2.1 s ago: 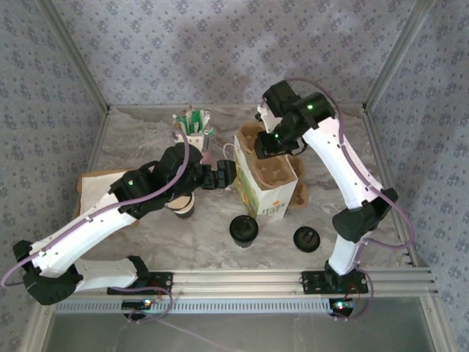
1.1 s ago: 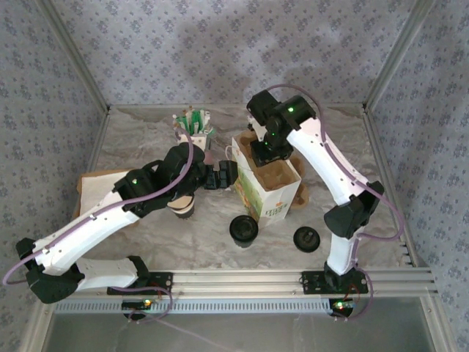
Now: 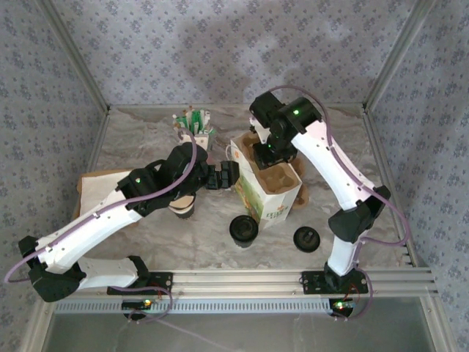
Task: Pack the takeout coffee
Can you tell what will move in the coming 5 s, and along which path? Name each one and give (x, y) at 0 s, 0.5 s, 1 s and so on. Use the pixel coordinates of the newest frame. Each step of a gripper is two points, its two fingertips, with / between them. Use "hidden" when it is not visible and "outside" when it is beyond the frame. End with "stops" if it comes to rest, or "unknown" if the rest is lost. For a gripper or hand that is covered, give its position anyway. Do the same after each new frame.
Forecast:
brown pulp cup carrier: (267, 164) (267, 164) (268, 161) (270, 163) (271, 165) (272, 168) (272, 171) (270, 174) (269, 178) (267, 182) (263, 186)
robot's left gripper: (206, 167)/(234, 167) (205, 167)/(234, 166) (208, 165)/(236, 165) (208, 161)/(234, 160) (231, 166)/(243, 165) (233, 164)/(234, 164) (232, 163)/(232, 163) (231, 163)/(232, 163) (231, 165)/(231, 165) stops
robot's right gripper: (263, 166)/(271, 162) (264, 166)/(272, 163) (264, 163)/(272, 160) (266, 161)/(275, 158) (268, 166)/(276, 162) (265, 172)/(273, 168) (268, 172)/(276, 169) (267, 175)/(275, 172) (266, 180)/(273, 177) (264, 185)/(271, 181) (261, 190)/(268, 186)

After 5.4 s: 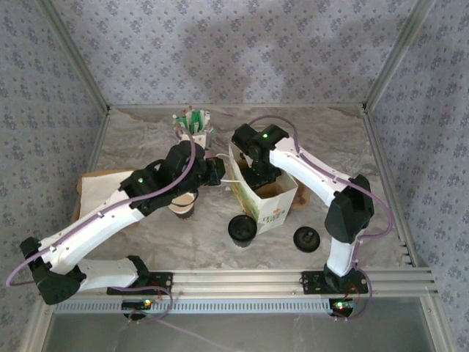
printed paper bag: (262, 186) (257, 183) (256, 183) (256, 183) (255, 182) (254, 180) (251, 177) stops
brown pulp cup carrier: (259, 188) (254, 190) (252, 192) (251, 192) (251, 192) (249, 191) stops
black lidded coffee cup: (242, 230) (239, 230) (238, 230) (238, 230) (238, 230) (236, 231) (232, 232) stops
robot's left gripper: (221, 164)/(222, 164) (210, 165)/(211, 164) (210, 165)/(211, 164) (210, 165)/(211, 164) (210, 164)/(211, 164) (203, 160)/(206, 159) (198, 157)/(203, 156) (193, 158)/(210, 153) (189, 152)/(214, 144) (187, 150)/(211, 143) (191, 165)/(214, 164)
robot's right gripper: (256, 187)/(263, 184) (252, 186)/(258, 183) (250, 190)/(258, 186) (249, 192)/(259, 188) (248, 193)/(259, 188) (243, 185)/(256, 179) (239, 177)/(254, 171) (236, 166)/(256, 159) (232, 152)/(254, 145) (222, 137)/(244, 132) (241, 147)/(263, 142)

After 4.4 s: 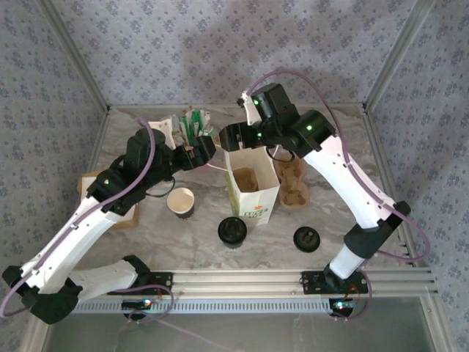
printed paper bag: (251, 176) (251, 176) (251, 176) (251, 176) (251, 176) (251, 175) (247, 169) (242, 164) (237, 160) stops
brown pulp cup carrier: (247, 188) (247, 188) (247, 188) (247, 188) (247, 188) (247, 188) (244, 184) (240, 178) (236, 174) stops
robot's left gripper: (188, 149)/(212, 142) (188, 158)/(211, 155) (196, 185)/(218, 188) (204, 194)/(223, 196) (208, 199)/(225, 201) (213, 196)/(230, 198) (214, 195)/(231, 197) (214, 195)/(232, 196) (210, 195)/(229, 197) (190, 198)/(213, 199) (197, 210)/(220, 213)
robot's right gripper: (224, 139)/(247, 134) (234, 142)/(256, 137) (266, 173)/(287, 167) (279, 194)/(298, 189) (279, 207)/(291, 204) (272, 209)/(283, 207) (266, 204)/(279, 202) (262, 193)/(275, 192) (260, 188)/(273, 188) (265, 204)/(284, 200) (260, 214)/(283, 208)

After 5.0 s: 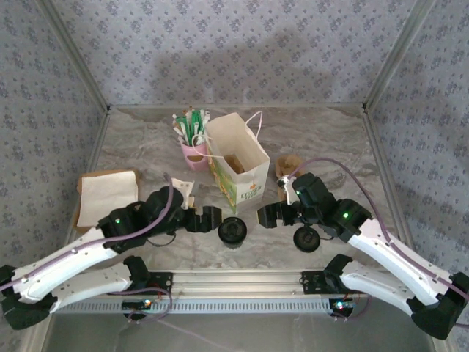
robot's left gripper: (197, 211)/(221, 213) (202, 221)/(225, 224) (194, 209)/(217, 212) (178, 200)/(203, 203) (164, 199)/(189, 200) (161, 199)/(186, 202) stops
robot's right gripper: (260, 214)/(282, 208) (267, 210)/(293, 207) (265, 211)/(288, 212) (244, 215)/(271, 212) (224, 220)/(253, 217) (220, 227)/(248, 225) (222, 229)/(247, 228) (221, 230)/(246, 229) (221, 228)/(245, 228) stops

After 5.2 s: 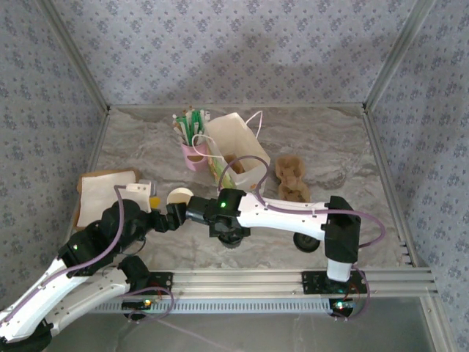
printed paper bag: (237, 160) (237, 160) (237, 160) (237, 160) (237, 160) (237, 161) (240, 168) (248, 181) (254, 190) stops
brown pulp cup carrier: (236, 174) (236, 174) (236, 174) (236, 174) (236, 174) (236, 174) (238, 178) (246, 189) (252, 198) stops
black lidded coffee cup: (231, 232) (236, 231) (245, 211) (255, 191) (257, 164) (256, 148) (257, 147) (259, 159) (259, 168) (257, 174) (260, 183)
robot's left gripper: (161, 200)/(186, 202) (162, 196)/(188, 198) (163, 176)/(191, 179) (171, 130)/(201, 130) (196, 100)/(220, 96) (217, 105)/(238, 99) (229, 126)/(248, 120) (240, 136)/(259, 132) (242, 137)/(261, 133) (220, 120)/(239, 115) (192, 130)/(212, 125)
robot's right gripper: (221, 228)/(241, 228) (227, 230)/(246, 226) (242, 222)/(262, 214) (255, 197)/(274, 188) (257, 163)/(277, 155) (256, 144)/(276, 140) (257, 142)/(276, 138) (263, 154)/(283, 148) (259, 168)/(279, 159) (252, 174)/(270, 164) (255, 180)/(273, 171)

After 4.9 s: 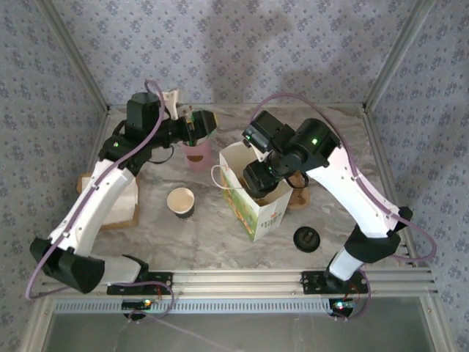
black lidded coffee cup: (260, 182) (261, 188) (262, 191) (265, 195) (267, 199) (267, 200) (268, 201) (268, 201) (268, 201) (268, 204) (267, 206)
robot's left gripper: (195, 125)/(216, 119) (180, 150)/(200, 147) (185, 167)/(204, 173) (191, 168)/(212, 175) (194, 168)/(215, 175) (198, 170)/(219, 177) (208, 165)/(232, 175) (211, 164)/(236, 175) (210, 165)/(236, 175) (210, 168)/(235, 178) (210, 168)/(235, 178)
robot's right gripper: (254, 180)/(272, 170) (255, 185)/(272, 175) (254, 190)/(271, 180) (259, 197)/(276, 187) (261, 203)/(277, 193) (260, 206)/(276, 197) (261, 207)/(277, 199) stops

